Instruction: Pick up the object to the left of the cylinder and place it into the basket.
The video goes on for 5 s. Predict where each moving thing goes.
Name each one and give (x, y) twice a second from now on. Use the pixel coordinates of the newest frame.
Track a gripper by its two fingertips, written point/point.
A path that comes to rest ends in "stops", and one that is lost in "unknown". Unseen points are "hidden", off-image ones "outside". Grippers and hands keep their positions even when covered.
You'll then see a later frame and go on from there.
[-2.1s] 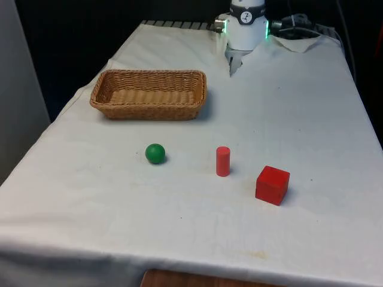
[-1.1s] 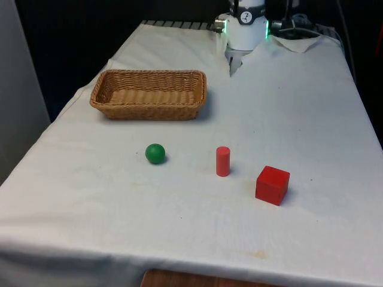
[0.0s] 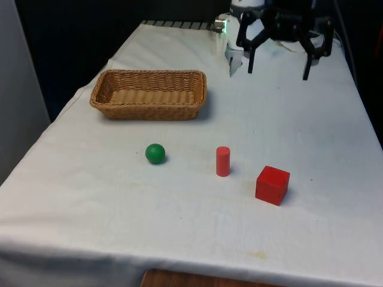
red cube: (272, 185) (272, 185) (272, 185) (272, 185) (272, 185) (272, 185) (272, 185) (272, 185) (267, 185) (267, 180) (266, 158)
black two-finger gripper: (250, 72)/(305, 80) (260, 102)/(317, 110) (267, 127)/(323, 135) (269, 142)/(324, 150) (269, 156)/(322, 165) (261, 166)/(313, 176) (252, 172)/(302, 184) (248, 177)/(296, 189) (250, 185)/(281, 193) (250, 179)/(281, 188) (249, 158)/(281, 167)

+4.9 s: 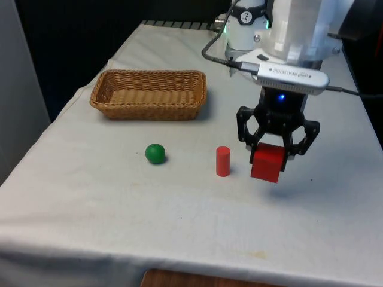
red cube: (267, 162) (260, 142) (250, 131) (241, 129) (240, 126) (229, 121) (215, 116) (201, 108) (186, 99) (173, 91) (160, 83)
black two-finger gripper: (251, 163)/(282, 171) (243, 143)/(275, 151) (233, 132)/(264, 140) (225, 130)/(256, 138) (224, 127)/(254, 135) (214, 121)/(243, 129) (201, 115)/(229, 123) (188, 108)/(214, 115) (175, 99)/(199, 106) (162, 89)/(185, 97) (149, 82)/(171, 89)

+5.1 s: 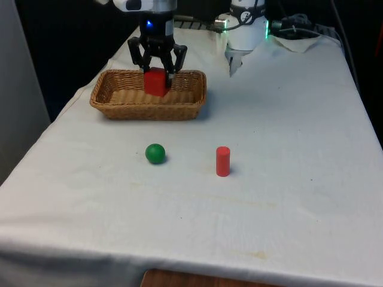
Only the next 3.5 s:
red cube: (157, 82) (149, 78) (144, 79) (144, 88) (144, 95) (145, 99) stops
black two-finger gripper: (146, 80)/(168, 88) (138, 77)/(160, 85) (133, 78)/(154, 86) (133, 85)/(154, 93) (132, 88)/(156, 96) (127, 84)/(159, 93) (123, 79)/(156, 87) (121, 75)/(156, 83)

